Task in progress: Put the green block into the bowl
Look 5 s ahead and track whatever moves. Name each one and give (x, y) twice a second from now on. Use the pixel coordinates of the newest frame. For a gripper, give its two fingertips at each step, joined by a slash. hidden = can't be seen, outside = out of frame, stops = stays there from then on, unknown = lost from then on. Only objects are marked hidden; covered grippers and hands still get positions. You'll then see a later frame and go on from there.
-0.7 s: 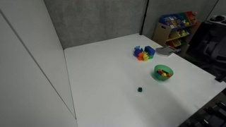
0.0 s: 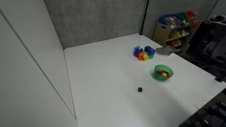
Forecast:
small green block: (140, 90) (140, 90) (140, 90) (140, 90) (140, 90) (140, 90) (140, 90) (140, 90) (140, 89) (142, 82) (150, 71)
gripper: outside (221, 63)/(207, 68) (198, 70)/(187, 75) (182, 77)/(172, 83) (166, 81)/(158, 87) (154, 81)/(147, 88) (145, 84)/(139, 91) (142, 86)/(136, 92) (141, 88)/(138, 90) (143, 80)/(141, 82) (152, 68)/(149, 69)

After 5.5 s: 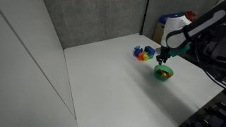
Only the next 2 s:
gripper: (165, 63)/(160, 65) (176, 58)/(166, 62) (188, 53)/(177, 57) (199, 42)/(187, 45) (210, 37)/(197, 40)

